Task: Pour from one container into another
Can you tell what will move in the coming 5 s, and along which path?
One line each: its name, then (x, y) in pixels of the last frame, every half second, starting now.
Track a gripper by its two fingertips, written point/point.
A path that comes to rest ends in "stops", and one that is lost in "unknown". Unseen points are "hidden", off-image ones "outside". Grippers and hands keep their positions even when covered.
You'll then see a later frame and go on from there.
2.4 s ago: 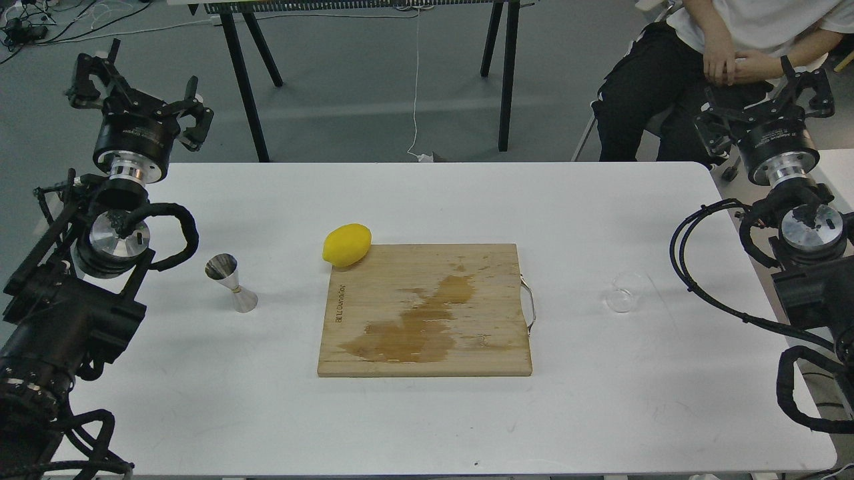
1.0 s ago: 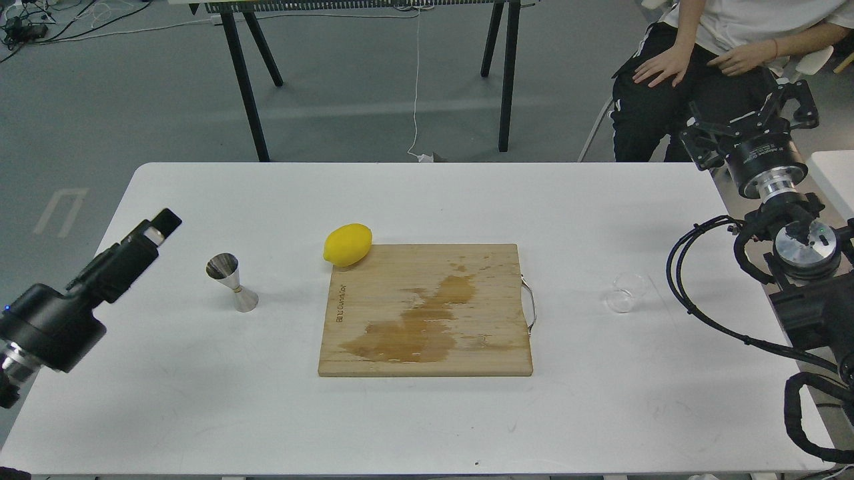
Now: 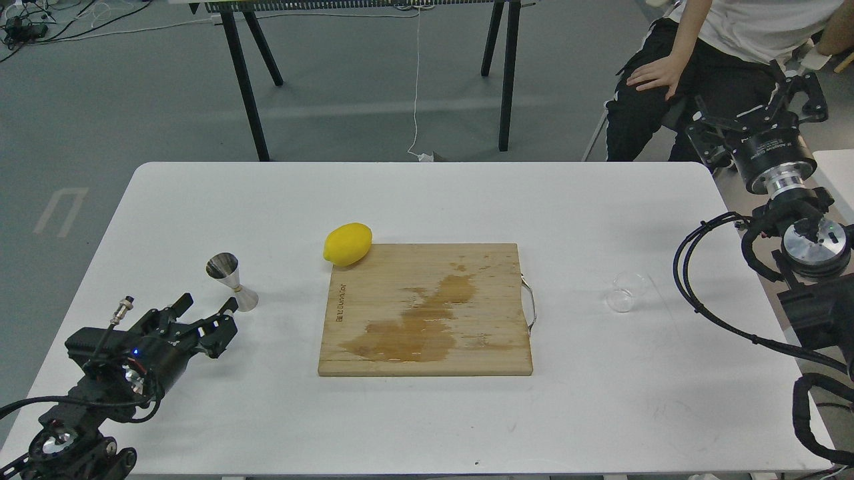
steel jigger: (232, 283) (232, 282) (231, 281) (271, 237) (325, 175) (407, 233) (420, 262) (417, 268) (413, 277) stops
robot's left gripper: (224, 304)/(182, 299) (238, 290)/(199, 287) (239, 277)/(222, 275) (232, 254)/(226, 254) (320, 178)/(314, 175) (449, 246)/(444, 241) (421, 268)/(415, 263) (421, 274)/(410, 264) (436, 283)/(408, 258) stops
robot's right gripper: (767, 70)/(698, 100) (766, 77)/(699, 107) (766, 77)/(698, 107) (768, 76)/(700, 107) (780, 73)/(711, 104) (798, 78)/(728, 110) (806, 79)/(735, 111) stops

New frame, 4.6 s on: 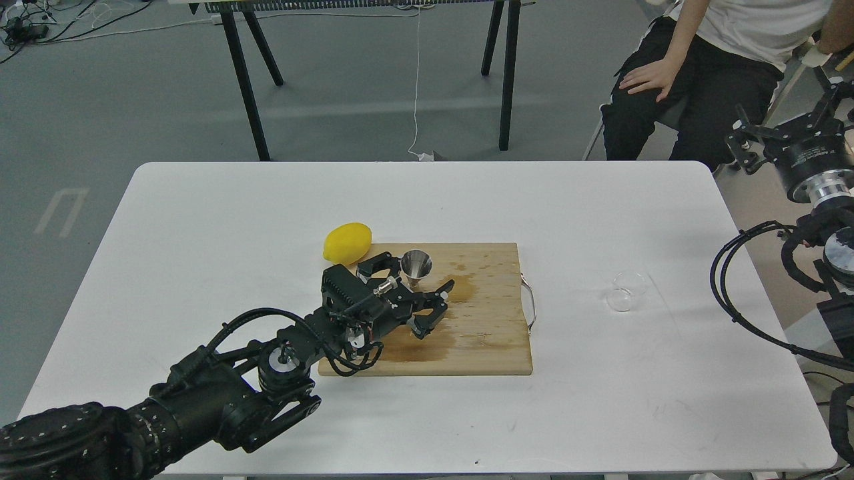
robot's left gripper: (445, 283)/(414, 257) (433, 285)/(401, 256) (403, 289)/(369, 259) (351, 260)/(313, 233) (231, 139)/(188, 142) (170, 56)/(192, 109) (148, 47)/(199, 99) (134, 49)/(188, 99) stops
robot's right gripper: (811, 77)/(739, 109) (812, 77)/(740, 109) (812, 77)/(740, 109) (818, 76)/(745, 109) (830, 95)/(757, 128) (792, 186)/(724, 206) (768, 247)/(706, 270) (699, 292)/(644, 301) (666, 297)/(616, 302) (646, 291)/(604, 296) (627, 293)/(606, 295)

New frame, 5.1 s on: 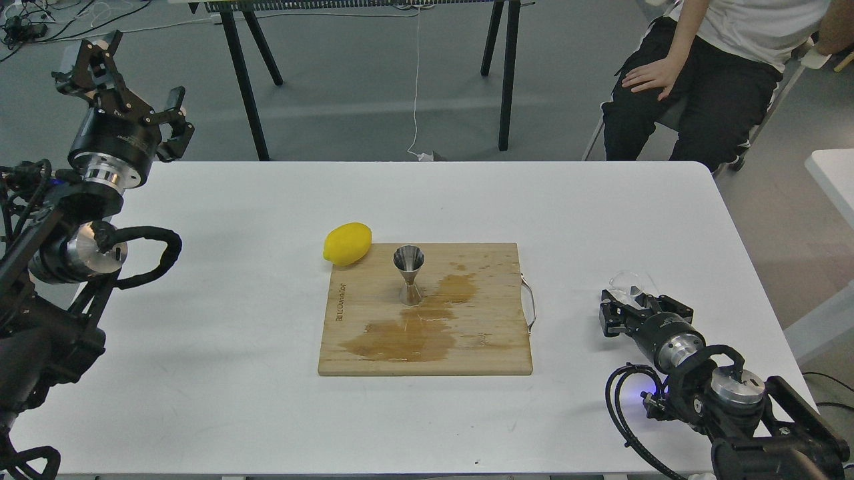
small clear glass cup: (628, 292) (609, 224) (526, 188) (432, 222) (431, 223) (427, 228) (424, 232) (421, 230) (420, 227) (416, 223) (418, 216)
robot's left gripper: (127, 50)/(180, 101) (119, 48)/(174, 99) (115, 51)/(169, 101) (103, 48)/(158, 100) (103, 49)/(158, 100) (104, 53)/(158, 104) (105, 54)/(158, 105) (106, 56)/(160, 106) (107, 57)/(161, 108) (105, 56)/(159, 107) (97, 56)/(153, 106)
robot's right gripper: (627, 293)/(607, 295) (607, 223)/(589, 230) (516, 184)/(501, 200) (434, 215)/(427, 235) (435, 212)/(431, 233) (429, 210)/(429, 230) (425, 216)/(429, 235) (422, 212)/(428, 229) (420, 208)/(428, 223) (410, 205)/(421, 218) (408, 203)/(421, 214)

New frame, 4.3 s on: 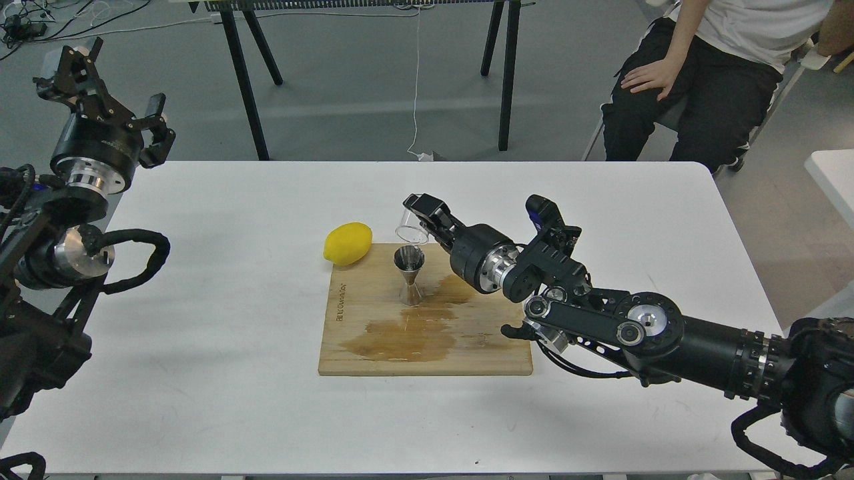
small clear glass cup: (415, 225) (417, 218) (420, 211) (482, 202) (572, 232) (610, 275) (621, 286) (628, 287) (635, 289) stops
robot's right gripper: (414, 209)/(424, 222) (407, 203)/(419, 214) (409, 202)/(422, 211) (484, 179)/(483, 201) (583, 228)/(566, 243) (615, 280)/(596, 286) (631, 284)/(606, 291) (642, 289)/(609, 298) (650, 288)/(611, 298) (644, 282)/(617, 289) (644, 286)/(622, 292)

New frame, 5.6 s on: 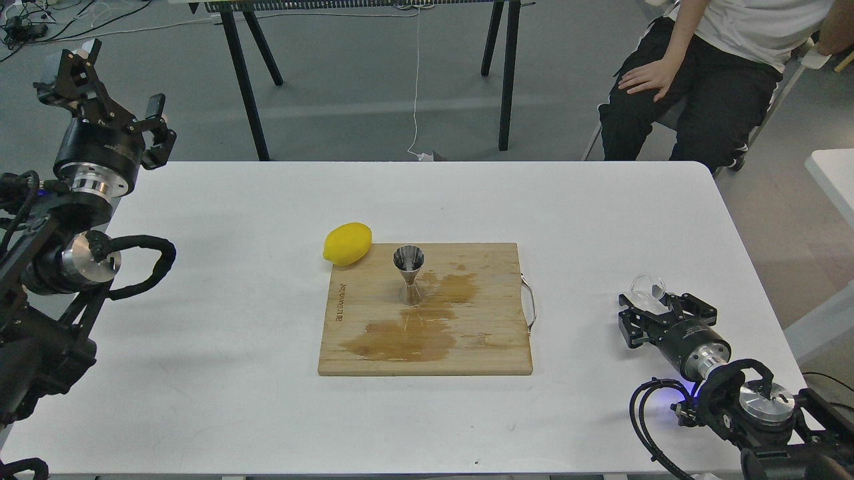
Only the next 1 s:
robot's right gripper: (652, 292)/(621, 300) (668, 291)/(620, 303) (667, 248)/(617, 262)

